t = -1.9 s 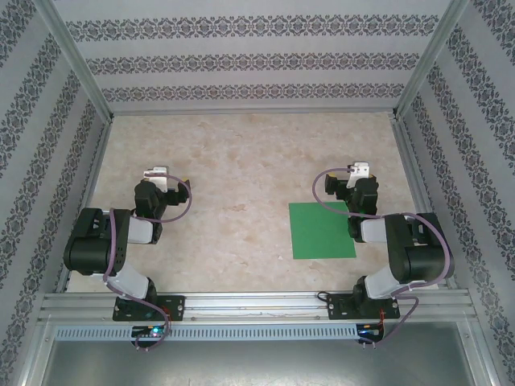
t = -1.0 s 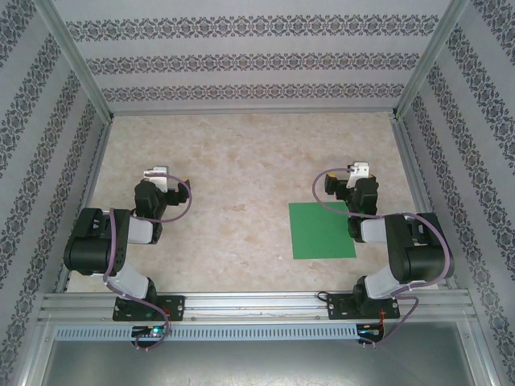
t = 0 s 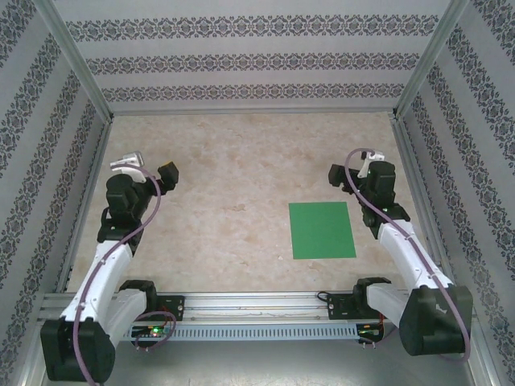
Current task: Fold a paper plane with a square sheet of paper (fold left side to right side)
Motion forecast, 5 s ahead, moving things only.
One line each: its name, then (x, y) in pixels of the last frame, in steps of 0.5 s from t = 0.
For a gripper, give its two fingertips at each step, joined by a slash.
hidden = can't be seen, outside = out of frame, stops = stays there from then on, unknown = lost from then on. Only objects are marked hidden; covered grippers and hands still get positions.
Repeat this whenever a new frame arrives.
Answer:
green paper sheet: (321, 230) (320, 230) (309, 226) (288, 221) (268, 216) (261, 214) (261, 214) (261, 213) (262, 212) (259, 210) (261, 207)
robot's left gripper: (143, 168)/(170, 163) (181, 212)/(200, 202) (190, 217)/(209, 206) (188, 216)/(208, 206) (192, 217)/(212, 207) (216, 221)/(227, 217) (241, 224)/(245, 222) (241, 225)/(244, 224) (243, 224)/(245, 223) (243, 223)/(246, 222) (239, 216)/(246, 213)
robot's right gripper: (336, 167)/(362, 173) (312, 215)/(329, 222) (291, 223)/(307, 229) (256, 214)/(272, 220) (240, 210)/(256, 215) (263, 189)/(286, 192) (265, 191)/(291, 190) (264, 196)/(289, 194) (260, 202)/(283, 199) (258, 211)/(274, 208) (261, 209)/(270, 208)

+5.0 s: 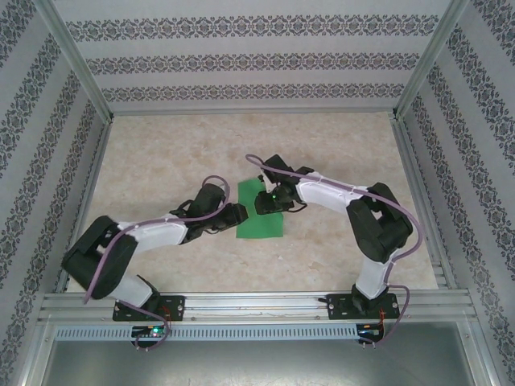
green paper sheet: (260, 208) (270, 191) (258, 191) (251, 191) (253, 201) (250, 221) (249, 224) (250, 223) (253, 223) (255, 222) (257, 222)
robot's left gripper: (240, 217)/(246, 214) (206, 196)/(219, 192) (221, 184)/(229, 189) (232, 183)/(232, 184) (232, 193)/(232, 193) (233, 219)/(233, 219) (230, 219)/(230, 219) (229, 217)/(233, 215) (239, 212)/(246, 208) (251, 214)/(257, 211) (256, 215)/(257, 215)
robot's right gripper: (261, 210)/(270, 209) (266, 193)/(271, 193) (260, 190)/(261, 188) (252, 194)/(253, 192) (270, 183)/(279, 182) (281, 202)/(291, 203) (275, 219)/(275, 219) (274, 223)/(274, 223) (273, 222)/(273, 222) stops

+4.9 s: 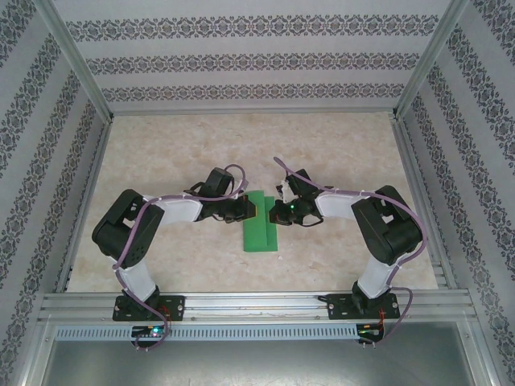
robot's left gripper: (256, 215)/(257, 215) (257, 217)/(257, 217) (257, 217)/(257, 217) (257, 216)/(257, 216) (257, 214)/(258, 214) (243, 211)/(253, 210) (243, 220)/(254, 217) stops
robot's right gripper: (270, 221)/(270, 221) (270, 215)/(271, 215) (267, 212)/(273, 215) (261, 215)/(267, 218) (262, 217)/(263, 218) (267, 220)/(267, 220) (269, 220)/(269, 220) (269, 221)/(271, 221) (280, 211)/(287, 213) (288, 209)/(295, 211) (288, 209)/(296, 211)

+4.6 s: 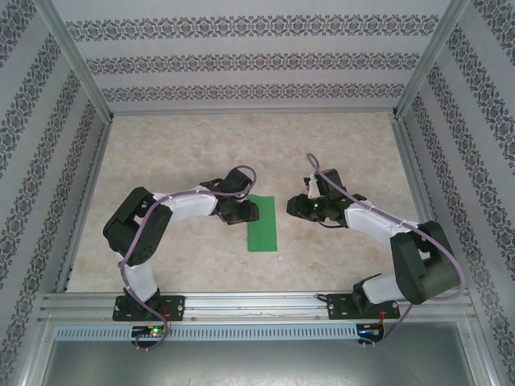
robot's left gripper: (243, 222)/(255, 220) (243, 222)/(255, 220) (243, 222)/(255, 220) (243, 222)/(255, 221) (243, 222)/(255, 221) (243, 222)/(255, 221) (243, 222)/(255, 221) (241, 220)/(256, 219) (258, 215)/(265, 215) (254, 224)/(259, 224) (246, 223)/(249, 223)
robot's right gripper: (288, 209)/(295, 211) (288, 209)/(296, 211) (288, 209)/(295, 211) (288, 209)/(295, 211) (287, 210)/(295, 212) (277, 218)/(279, 219) (268, 228)/(268, 228) stops

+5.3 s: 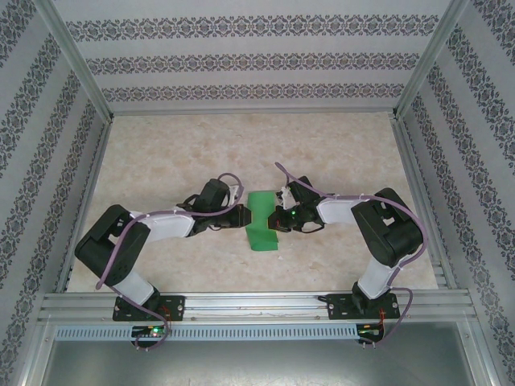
robot's left gripper: (250, 218)/(252, 218) (258, 225)/(259, 225) (257, 226)/(258, 226) (257, 226)/(258, 226) (257, 226)/(258, 226) (255, 229)/(255, 229) (249, 242)/(250, 242) (252, 235)/(253, 235) (257, 241)/(258, 241) (252, 250)/(253, 250) (251, 242)/(252, 242)
robot's right gripper: (269, 228)/(269, 228) (269, 228)/(269, 228) (268, 227)/(268, 227) (264, 219)/(264, 219) (258, 217)/(258, 217) stops

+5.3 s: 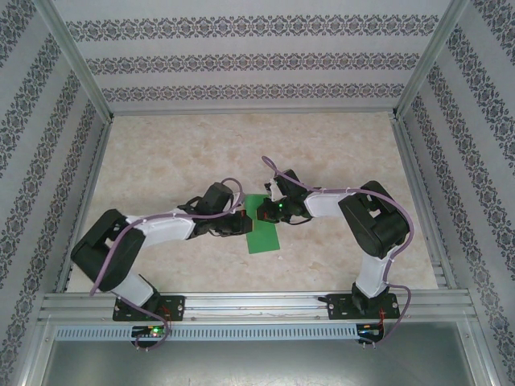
robot's left gripper: (252, 228)/(253, 228) (256, 231)/(256, 231) (256, 231)/(256, 231) (256, 231)/(256, 231) (257, 230)/(257, 230) (259, 220)/(259, 220) (255, 221)/(255, 221) (250, 216)/(250, 216) (245, 206)/(245, 206) (245, 202)/(245, 202) (238, 187)/(238, 187)
robot's right gripper: (258, 218)/(258, 218) (258, 218)/(258, 218) (259, 214)/(259, 214) (267, 228)/(267, 228) (267, 238)/(267, 238) stops

